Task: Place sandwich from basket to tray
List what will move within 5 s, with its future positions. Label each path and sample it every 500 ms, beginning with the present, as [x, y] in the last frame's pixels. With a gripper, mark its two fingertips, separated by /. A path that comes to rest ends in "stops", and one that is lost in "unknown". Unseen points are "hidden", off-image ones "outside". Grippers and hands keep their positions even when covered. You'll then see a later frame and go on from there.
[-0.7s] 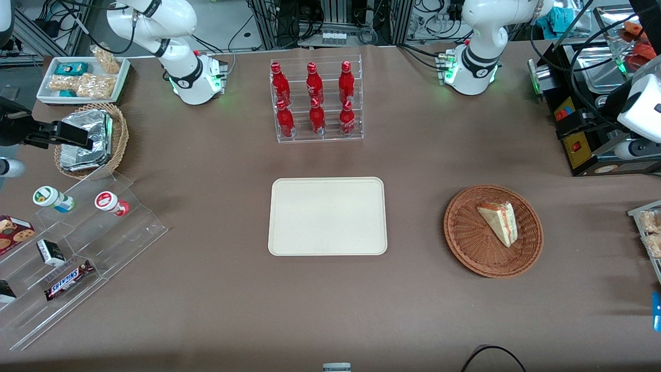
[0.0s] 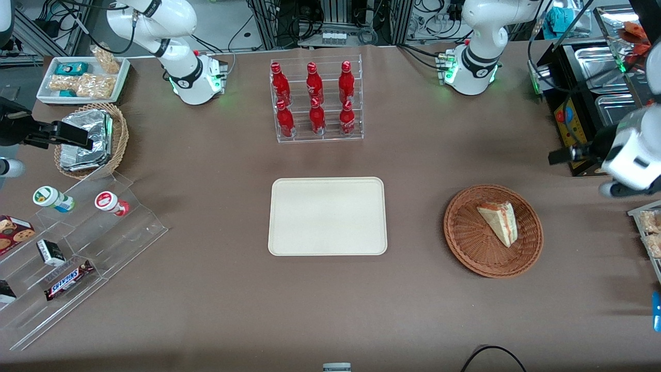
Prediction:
triangular sandwich: [500, 221] [500, 221] [500, 221] [500, 221] [500, 221] [500, 221] [485, 219] [439, 214] [383, 207] [340, 203] [334, 205]
gripper: [552, 161]/[590, 154] [535, 194]/[566, 181] [516, 207]/[542, 193] [509, 224]/[531, 208] [503, 225]/[525, 210] [492, 221]/[513, 206] [485, 215]/[492, 210] [424, 199]/[430, 197] [362, 189]/[368, 188] [334, 194]/[339, 193] [322, 199]/[342, 194]

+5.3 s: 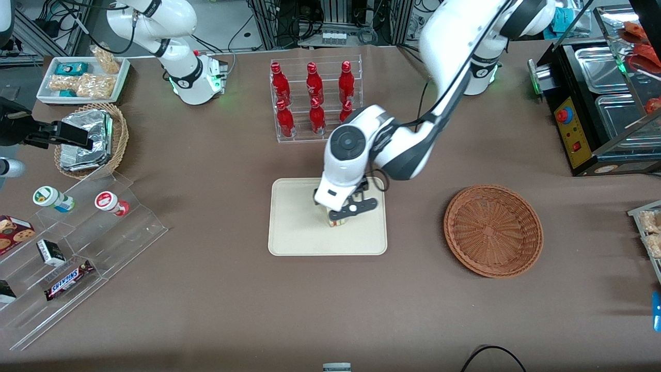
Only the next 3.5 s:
gripper: [326, 204]/[354, 195] [371, 193]/[402, 180] [422, 163]/[459, 151] [486, 140]/[527, 130] [517, 143]/[557, 130] [529, 141]/[569, 128] [538, 132]/[578, 118] [558, 126]/[601, 119]

